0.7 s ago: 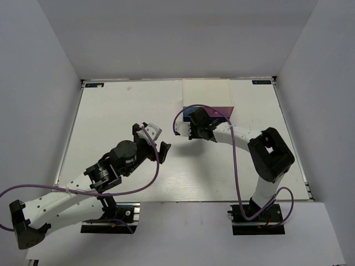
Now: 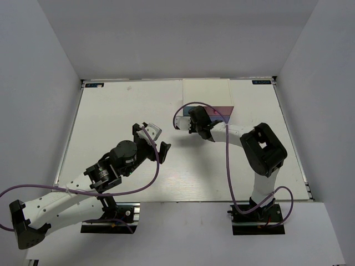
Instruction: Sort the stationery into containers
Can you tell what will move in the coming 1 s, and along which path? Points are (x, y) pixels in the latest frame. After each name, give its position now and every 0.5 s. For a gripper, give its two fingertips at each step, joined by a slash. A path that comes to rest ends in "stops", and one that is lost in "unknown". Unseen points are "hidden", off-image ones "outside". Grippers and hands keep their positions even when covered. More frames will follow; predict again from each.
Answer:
robot's right gripper: (204, 120)/(204, 120) (203, 125)/(203, 125) (200, 130)/(210, 114)

